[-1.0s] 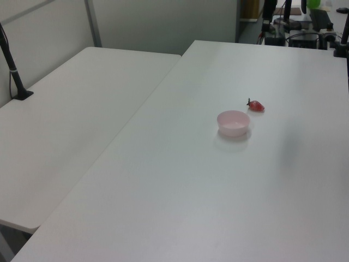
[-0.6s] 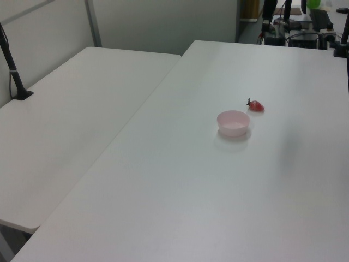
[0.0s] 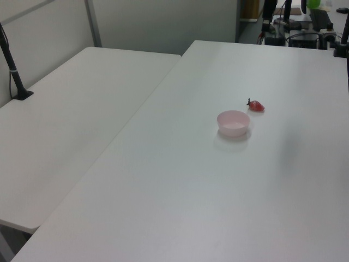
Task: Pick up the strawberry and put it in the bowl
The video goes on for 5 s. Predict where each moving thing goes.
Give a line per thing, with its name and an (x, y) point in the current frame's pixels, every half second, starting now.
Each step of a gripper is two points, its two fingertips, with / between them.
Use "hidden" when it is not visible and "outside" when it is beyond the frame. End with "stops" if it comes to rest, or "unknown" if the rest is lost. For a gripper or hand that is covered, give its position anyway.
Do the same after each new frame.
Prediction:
gripper: (269, 22)/(265, 31) (268, 23)/(265, 31) (269, 24)/(265, 32) (270, 25)/(268, 34) (269, 41)/(265, 50) (278, 67)/(271, 76) (269, 86)/(258, 95) (266, 96)/(256, 106) (262, 102)/(252, 111) (257, 104)/(249, 111) (254, 106)/(248, 111)

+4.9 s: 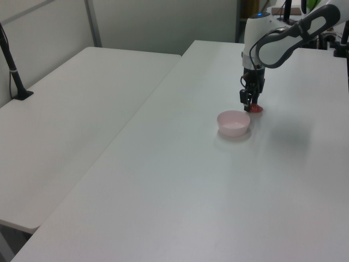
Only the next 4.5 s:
red strawberry: (254, 108) (254, 108) (253, 109) (251, 100) (239, 108) (238, 116) (230, 122) (230, 126) stops
gripper: (254, 105)/(248, 111) (256, 104)/(247, 113) (254, 108)/(249, 113) (252, 100)/(247, 105) (238, 106)/(234, 111) (238, 116)/(234, 121) (240, 109)/(232, 119) (239, 86)/(228, 97) (267, 38)/(254, 48) (275, 28)/(265, 38)

